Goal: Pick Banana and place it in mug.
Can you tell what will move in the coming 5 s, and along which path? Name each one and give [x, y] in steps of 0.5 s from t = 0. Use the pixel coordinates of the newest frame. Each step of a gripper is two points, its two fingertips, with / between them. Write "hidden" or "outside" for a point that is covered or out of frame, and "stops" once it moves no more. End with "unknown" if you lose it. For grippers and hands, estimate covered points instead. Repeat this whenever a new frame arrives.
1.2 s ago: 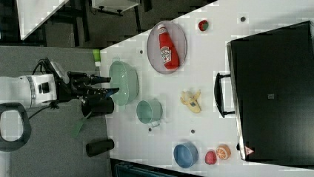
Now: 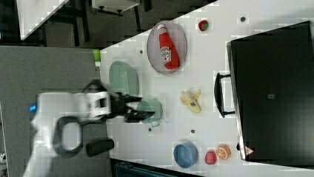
peeled yellow toy banana: [191, 102] [191, 102] [191, 102] [191, 102] [191, 101] [189, 101] [160, 101] [130, 102] [123, 108] [122, 116] [129, 117]
black robot gripper: [142, 99]/[155, 113] [158, 99]/[169, 111] [174, 98]/[183, 108] [190, 98]/[198, 105] [191, 99]/[197, 103] [190, 99]/[195, 102] [160, 99]/[166, 102] [130, 99]/[137, 103] [123, 106]/[129, 108] [123, 113]/[127, 116] [126, 114]/[132, 119]

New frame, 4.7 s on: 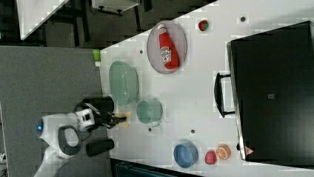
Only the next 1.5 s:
peeled yellow toy banana: [121, 120] [135, 115] [146, 111] [146, 111]
black robot gripper: [123, 117]/[127, 119] [129, 112]/[137, 119] [128, 107]/[138, 119] [101, 104]/[111, 116]

